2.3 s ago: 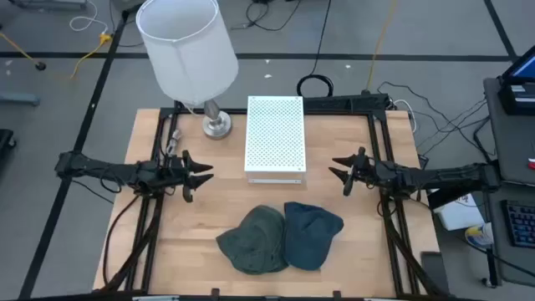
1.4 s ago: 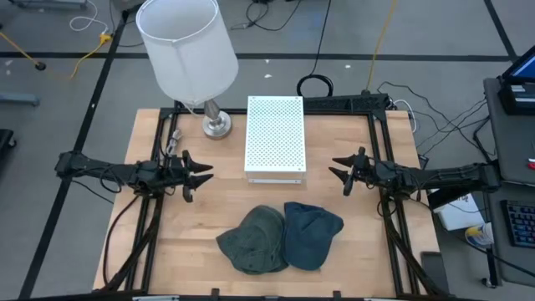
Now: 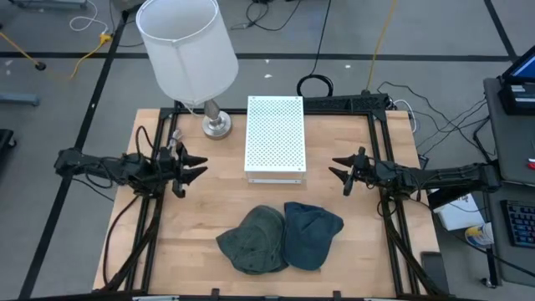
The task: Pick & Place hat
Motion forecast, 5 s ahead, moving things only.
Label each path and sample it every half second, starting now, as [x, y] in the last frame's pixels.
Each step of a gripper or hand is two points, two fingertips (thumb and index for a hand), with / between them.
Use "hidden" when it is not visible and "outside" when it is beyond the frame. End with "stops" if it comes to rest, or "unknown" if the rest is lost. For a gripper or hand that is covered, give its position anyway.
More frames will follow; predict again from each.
robot's left gripper: [209, 161]/[208, 170] [215, 166]/[214, 176] [212, 176]/[212, 187] [199, 201]/[199, 211] [200, 215]/[199, 225] [223, 239]/[222, 249] [227, 257]/[223, 268] [222, 246]/[219, 257] [226, 252]/[222, 262] [230, 254]/[226, 263] [233, 253]/[229, 263]

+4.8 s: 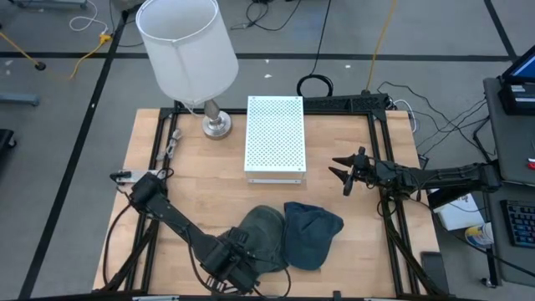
dark green cap: [252, 238] [252, 238] [252, 238] [251, 239] [251, 239] [243, 246] [215, 237] [211, 224] [222, 203] [238, 207] [246, 199]
robot's left gripper: [231, 254]/[227, 264] [234, 252]/[231, 262] [232, 254]/[230, 261] [229, 258]/[228, 260] [230, 255]/[229, 257] [222, 243]/[221, 245] [201, 228]/[200, 230] [198, 216]/[198, 218] [212, 194]/[212, 196] [236, 195]/[235, 197] [239, 191]/[239, 193]
robot's right gripper: [329, 168]/[332, 161] [329, 168]/[332, 160] [329, 168]/[332, 161] [329, 168]/[332, 161] [329, 168]/[332, 161] [329, 168]/[332, 161] [329, 168]/[332, 161] [329, 167]/[332, 160] [329, 165]/[331, 158] [323, 164]/[323, 155] [309, 194]/[307, 181]

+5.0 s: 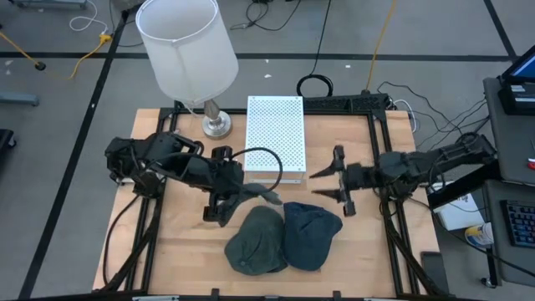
dark green cap: [246, 199] [245, 199] [246, 198] [254, 193] [261, 188] [267, 180] [269, 163] [271, 145] [273, 126] [275, 103] [274, 101]
robot's left gripper: [239, 191]/[239, 193] [239, 190]/[239, 192] [238, 193]/[238, 195] [239, 193]/[239, 195] [233, 194]/[233, 208] [238, 189]/[237, 204] [239, 189]/[239, 204] [240, 189]/[239, 204] [241, 188]/[239, 204] [244, 179]/[243, 195] [245, 174]/[244, 191]
robot's right gripper: [309, 194]/[307, 181] [284, 207]/[284, 195] [272, 207]/[273, 195] [272, 202]/[272, 202] [280, 193]/[281, 193] [292, 171]/[292, 170] [291, 159]/[292, 159] [292, 137]/[292, 137] [298, 109]/[298, 109] [298, 88]/[298, 88] [296, 83]/[296, 83]

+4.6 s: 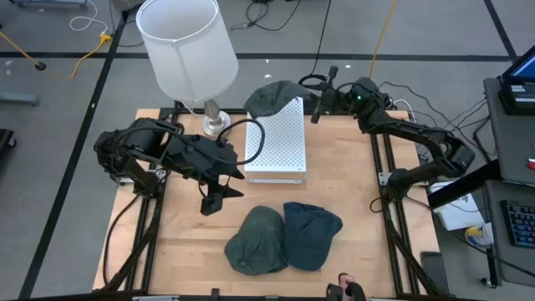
dark green cap: [275, 98] [274, 101] [272, 105] [277, 115] stops
human hand: [344, 290]/[344, 276] [342, 291]/[343, 277] [341, 292]/[343, 278] [341, 292]/[343, 278] [343, 293]/[352, 284] [348, 294]/[364, 288] outside outside outside outside outside
robot's left gripper: [244, 178]/[243, 195] [245, 173]/[244, 190] [245, 172]/[244, 189] [245, 172]/[244, 189] [245, 172]/[244, 189] [245, 172]/[244, 189] [246, 167]/[246, 184] [247, 158]/[249, 174] stops
robot's right gripper: [298, 85]/[298, 85] [294, 85]/[294, 85] [292, 96]/[292, 95] [292, 106]/[294, 100] [295, 118]/[297, 107] [304, 117]/[306, 107] [288, 127]/[289, 116] [274, 130]/[277, 121] [273, 131]/[273, 131] [270, 123]/[270, 123] [271, 115]/[271, 115]

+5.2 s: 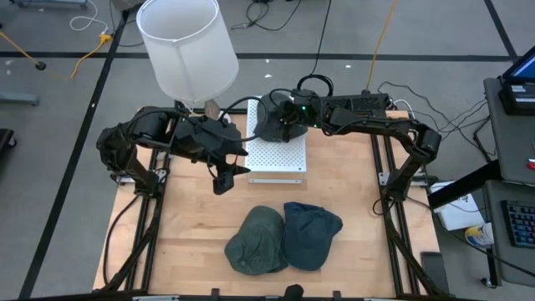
robot's left gripper: [247, 154]/[250, 170] [247, 154]/[250, 170] [248, 154]/[250, 169] [248, 153]/[250, 169] [248, 153]/[250, 169] [244, 155]/[246, 171] [238, 164]/[237, 180] [232, 181]/[231, 197] [229, 229]/[226, 247] [221, 256]/[216, 274] [239, 263]/[234, 280]
robot's right gripper: [271, 113]/[271, 113] [270, 118]/[270, 118] [273, 128]/[273, 128] [266, 123]/[266, 123] [264, 118]/[264, 118] [272, 129]/[272, 128] [294, 152]/[298, 142] [306, 174]/[306, 162] [309, 185]/[307, 173] stops

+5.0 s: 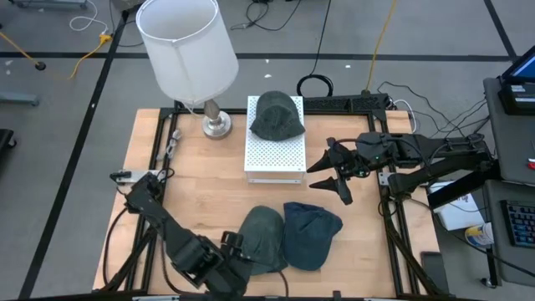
dark green cap: [256, 242] [256, 242] [256, 242] [255, 241] [255, 241] [253, 237] [249, 229] [247, 216] [244, 194] [247, 174] [266, 170]
robot's left gripper: [239, 263]/[234, 280] [246, 262]/[242, 278] [237, 262]/[234, 276] [232, 254]/[230, 267] [231, 261]/[230, 262] [242, 242]/[242, 242] [251, 215]/[251, 215] [245, 182]/[245, 182] [238, 168]/[238, 168] [238, 147]/[238, 147] [271, 144]/[271, 144]
robot's right gripper: [309, 186]/[307, 173] [312, 188]/[310, 175] [316, 190]/[314, 177] [316, 190]/[314, 177] [316, 192]/[314, 179] [316, 194]/[315, 182] [313, 193]/[313, 182] [303, 194]/[303, 183] [298, 185]/[295, 183] [311, 181]/[304, 183] [314, 176]/[306, 179]

